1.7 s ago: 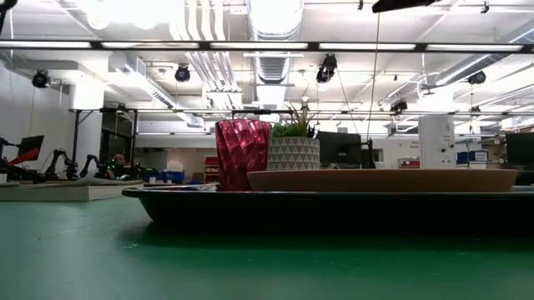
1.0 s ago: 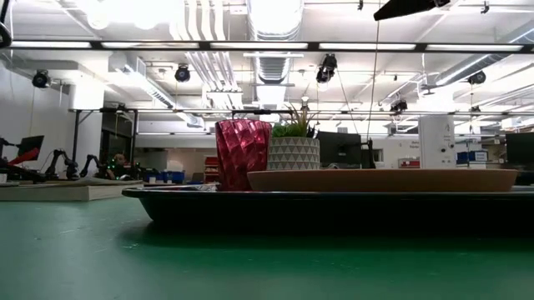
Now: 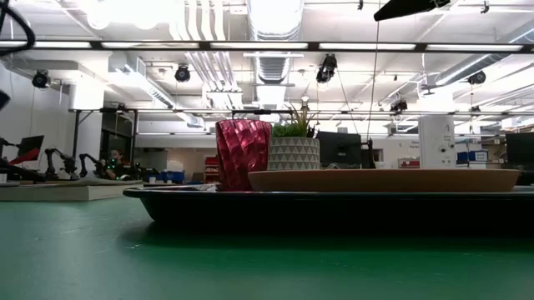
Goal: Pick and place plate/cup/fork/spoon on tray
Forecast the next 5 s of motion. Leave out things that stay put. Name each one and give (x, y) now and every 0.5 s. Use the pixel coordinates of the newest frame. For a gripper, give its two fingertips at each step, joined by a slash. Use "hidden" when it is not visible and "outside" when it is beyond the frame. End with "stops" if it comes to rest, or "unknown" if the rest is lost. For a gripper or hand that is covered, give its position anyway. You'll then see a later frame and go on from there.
metal spoon: hidden hidden hidden hidden (203, 75) (224, 123) (222, 159) (225, 168) (231, 180) (237, 193) (237, 193)
robot's left gripper: outside outside outside outside (210, 81)/(211, 81) (233, 127)/(233, 127) (230, 160)/(231, 159) (230, 171)/(232, 171) (231, 171)/(233, 170) (227, 167)/(243, 160) (235, 146)/(237, 147)
robot's right gripper: (385, 12)/(385, 12) (385, 12)/(385, 12) (386, 16)/(386, 16) (394, 23)/(394, 23) (401, 25)/(401, 25) (405, 31)/(405, 31) stops

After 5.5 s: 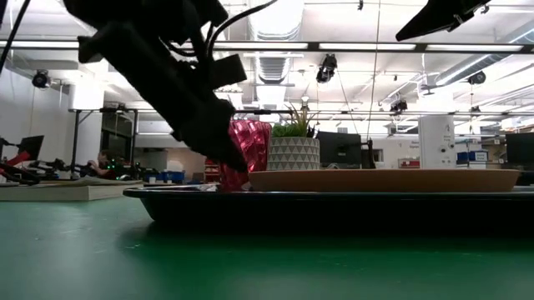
robot's left gripper: (244, 164)/(244, 164) (247, 176)/(247, 176) (243, 184)/(243, 184) (228, 188)/(228, 188) (223, 127)/(223, 127) (179, 77)/(179, 77) (133, 79)/(133, 79) (127, 70)/(127, 70) (128, 75)/(128, 75) (131, 82)/(131, 82) (131, 97)/(131, 97)
robot's right gripper: (405, 31)/(405, 31) (405, 31)/(405, 31) (405, 31)/(405, 31) (405, 32)/(405, 32) (407, 39)/(407, 39) (413, 69)/(413, 69) (431, 70)/(431, 70) (443, 63)/(443, 63) (454, 59)/(454, 59) (457, 56)/(457, 56) (457, 56)/(457, 56)

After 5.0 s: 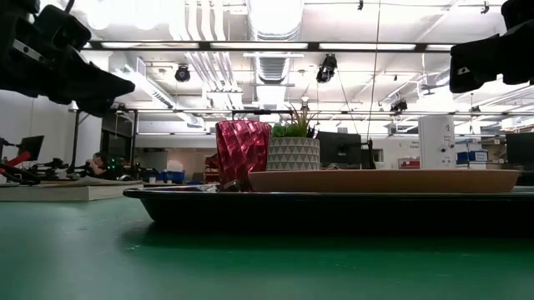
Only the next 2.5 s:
robot's left gripper: (131, 97)/(131, 97) (130, 118)/(130, 118) (126, 143)/(126, 143) (120, 166)/(120, 166) (114, 185)/(114, 185) (109, 197)/(109, 197)

